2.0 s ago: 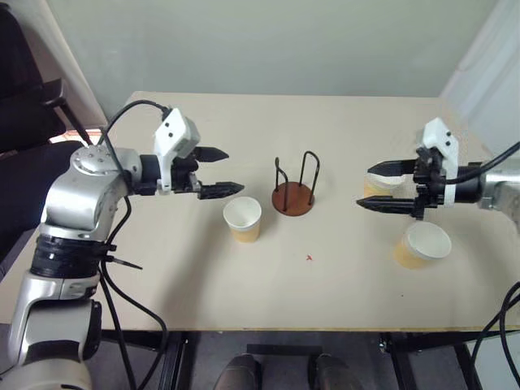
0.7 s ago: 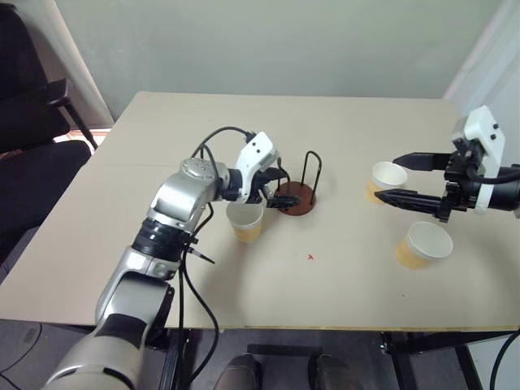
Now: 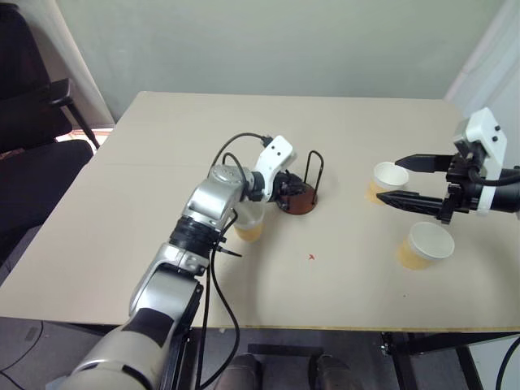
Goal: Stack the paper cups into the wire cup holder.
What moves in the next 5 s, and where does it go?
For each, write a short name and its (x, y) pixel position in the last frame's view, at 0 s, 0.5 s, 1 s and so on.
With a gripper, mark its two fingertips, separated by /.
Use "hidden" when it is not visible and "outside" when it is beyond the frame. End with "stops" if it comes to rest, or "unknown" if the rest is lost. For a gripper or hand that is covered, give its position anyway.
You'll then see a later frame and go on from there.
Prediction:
wire cup holder with wooden base: (297, 188) (309, 196) (335, 235) (340, 245) stops
yellow and white paper cup: (386, 183) (386, 183) (386, 183) (386, 183) (386, 183) (386, 183) (386, 183) (386, 168) (373, 167) (353, 200) (342, 230)
left gripper: (304, 184)/(306, 189) (314, 191)/(317, 194) (342, 229)/(343, 233) (328, 240)/(330, 260) (314, 192)/(319, 229) (301, 168)/(305, 207) (282, 182)/(278, 225) (286, 188)/(277, 234) (288, 197)/(275, 242) (289, 201)/(275, 245) (285, 199)/(271, 243)
right gripper: (394, 163)/(376, 195) (404, 166)/(387, 200) (418, 174)/(405, 217) (410, 174)/(399, 218) (399, 159)/(389, 203) (387, 163)/(382, 197) (379, 180)/(377, 203) (387, 176)/(380, 186) (383, 173)/(374, 189) (366, 203)/(365, 220) (355, 224)/(365, 240)

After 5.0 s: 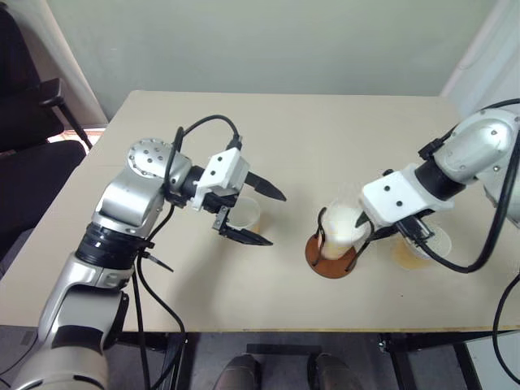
yellow and white paper cup: (342, 230) (335, 238) (335, 238) (335, 238) (335, 238) (335, 238) (335, 238) (335, 238) (338, 239) stops
yellow and white paper cup: (244, 219) (244, 219) (244, 219) (244, 219) (244, 219) (264, 206) (288, 189) (320, 176) (336, 197) (345, 215) (345, 232)
left gripper: (287, 200)/(273, 244) (255, 191)/(246, 233) (232, 214)/(213, 256) (239, 212)/(222, 245) (249, 213)/(236, 238) (261, 211)/(257, 220) (281, 196)/(279, 205) (307, 184)/(308, 194) (324, 201)/(322, 212) (338, 213)/(328, 225) (364, 203)/(330, 228)
right gripper: (355, 227)/(365, 241) (348, 192)/(360, 228) (353, 170)/(363, 206) (356, 169)/(367, 206) (358, 167)/(369, 205) (375, 171)/(384, 210) (396, 175)/(403, 215) (414, 181)/(418, 223) (414, 188)/(414, 230) (414, 192)/(412, 235) (417, 195)/(413, 236)

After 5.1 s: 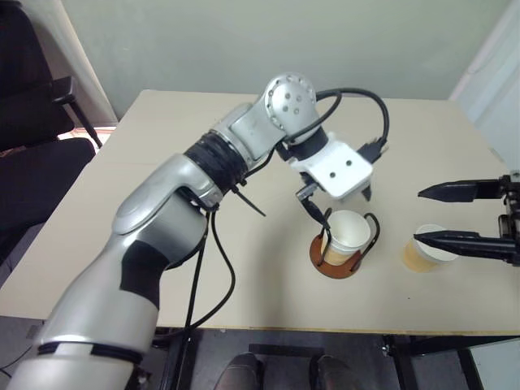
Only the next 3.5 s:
yellow and white paper cup: (425, 245) (425, 245) (425, 245) (429, 245) (412, 212) (372, 182) (359, 214) (349, 228)
left gripper: (369, 202)/(330, 228) (327, 172)/(305, 212) (297, 173)/(279, 217) (292, 178)/(275, 221) (287, 184)/(271, 227) (284, 190)/(266, 232) stops
right gripper: (418, 195)/(414, 236) (433, 224)/(422, 258) (431, 241)/(424, 272) (429, 248)/(425, 262) (416, 221)/(408, 231) (382, 194)/(376, 206) (367, 221)/(368, 233) (340, 209)/(354, 235)

